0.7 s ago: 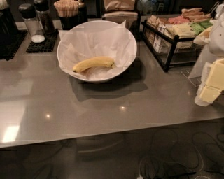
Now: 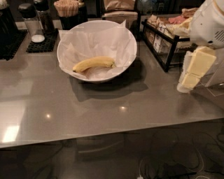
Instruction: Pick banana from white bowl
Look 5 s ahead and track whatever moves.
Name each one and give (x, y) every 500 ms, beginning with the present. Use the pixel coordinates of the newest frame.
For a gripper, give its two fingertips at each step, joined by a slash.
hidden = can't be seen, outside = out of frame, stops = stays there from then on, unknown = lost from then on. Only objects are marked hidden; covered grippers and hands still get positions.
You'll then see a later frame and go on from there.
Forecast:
robot gripper with yellow fingers: (182, 91)/(174, 31) (171, 83)/(161, 26) (160, 75)/(148, 22) (143, 68)/(130, 19) (132, 64)/(117, 19) (128, 63)/(114, 19) (122, 61)/(109, 22) (116, 60)/(105, 26) (111, 61)/(100, 30) (107, 64)/(98, 35) (106, 68)/(98, 42)

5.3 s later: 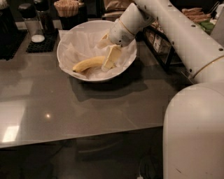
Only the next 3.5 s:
yellow banana with brown spots: (94, 63) (94, 63) (94, 63) (94, 63) (94, 62) (97, 63) (99, 58) (101, 50)
robot gripper with yellow fingers: (104, 70)/(98, 47) (103, 73)/(98, 53) (100, 71)/(97, 56) (98, 68)/(97, 58) (98, 66)/(98, 58) (101, 67)/(100, 59) (103, 62)/(102, 53) (105, 54)/(103, 44)

